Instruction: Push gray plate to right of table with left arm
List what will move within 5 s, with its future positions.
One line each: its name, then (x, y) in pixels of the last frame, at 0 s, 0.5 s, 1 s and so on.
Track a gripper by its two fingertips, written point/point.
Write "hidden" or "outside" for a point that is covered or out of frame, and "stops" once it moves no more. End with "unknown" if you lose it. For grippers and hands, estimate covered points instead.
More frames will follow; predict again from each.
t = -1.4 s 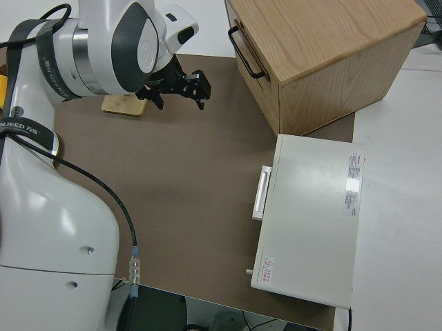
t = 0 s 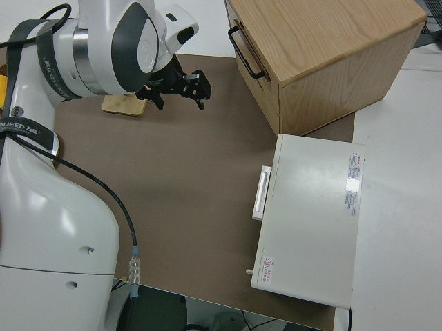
gray plate: (35, 148) (35, 148) (35, 148) (35, 148) (35, 148) (35, 148) (35, 148) (35, 149) (37, 151) (66, 159) (95, 167)
left gripper: outside outside outside outside outside outside (11, 146)/(11, 153) (14, 147)/(14, 153) (16, 149)/(16, 154) (44, 156)/(44, 161) (73, 163)/(73, 168)

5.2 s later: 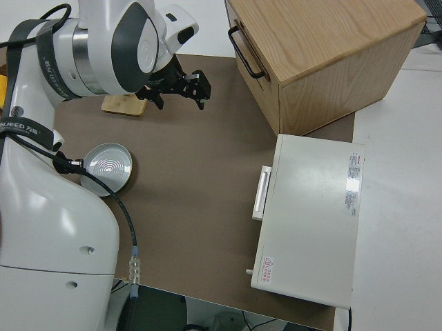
gray plate: (106, 170) (132, 176) (158, 182) (165, 184) (171, 185) (178, 187) stops
left gripper: (84, 166)/(84, 171) (110, 175)/(109, 180) (136, 185)/(135, 188) (146, 185)/(143, 187) (155, 185)/(151, 186) (164, 185)/(158, 185) (157, 182)/(151, 180) outside outside outside outside

